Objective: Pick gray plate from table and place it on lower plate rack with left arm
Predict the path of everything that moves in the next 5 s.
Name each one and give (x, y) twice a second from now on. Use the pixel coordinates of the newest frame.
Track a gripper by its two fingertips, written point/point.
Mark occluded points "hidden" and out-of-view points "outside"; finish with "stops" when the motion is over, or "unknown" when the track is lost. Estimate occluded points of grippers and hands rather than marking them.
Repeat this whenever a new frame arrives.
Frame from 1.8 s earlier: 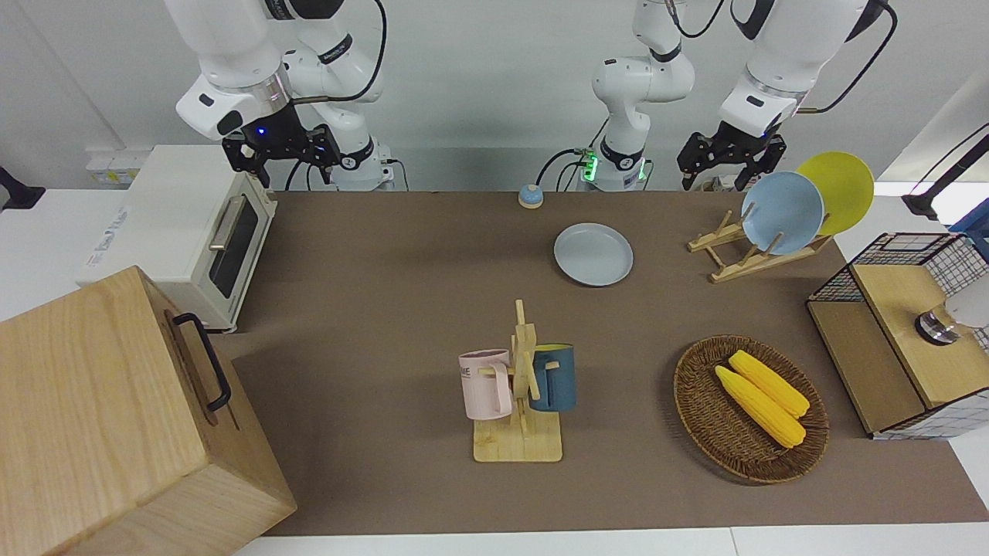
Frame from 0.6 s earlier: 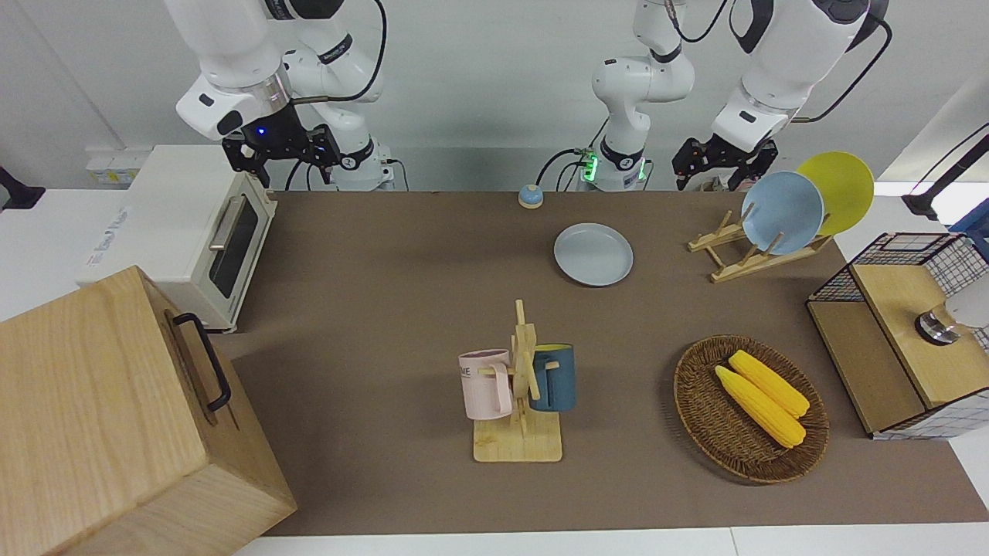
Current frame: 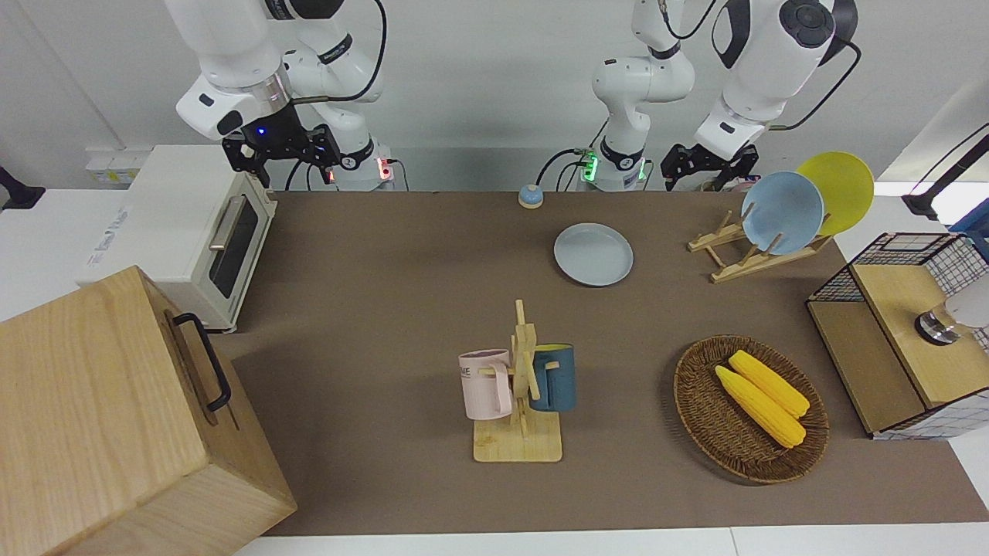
gray plate: (593, 255) (593, 255) (593, 255) (593, 255) (593, 255) (593, 255) (593, 255) (593, 255) (593, 254) (598, 250) (613, 233)
robot's left gripper: (670, 188)/(715, 187) (661, 189)/(702, 188) (651, 215)/(690, 214) (633, 231)/(670, 230) (621, 245)/(656, 245) (617, 249)/(651, 249) (614, 251)/(644, 251) (626, 253)/(629, 253) (627, 253)/(629, 253) (634, 246)/(636, 246) (655, 227)/(657, 227)

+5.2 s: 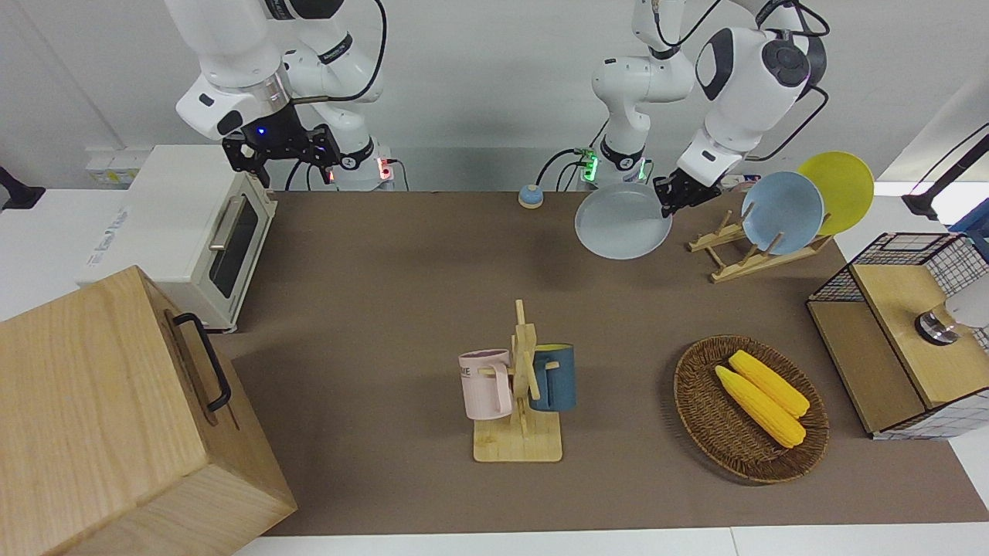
gray plate: (623, 221) (640, 207) (672, 204) (708, 204) (737, 207) (743, 217) (739, 227) stops
robot's left gripper: (666, 213)/(668, 214) (684, 197)/(686, 197) (715, 190)/(717, 189) (753, 181)/(755, 181) (775, 178)/(777, 177) (778, 188)/(780, 187) (768, 203)/(770, 202) (768, 212)/(778, 208) (755, 215)/(782, 204) (739, 205)/(779, 190) (723, 198)/(771, 184)

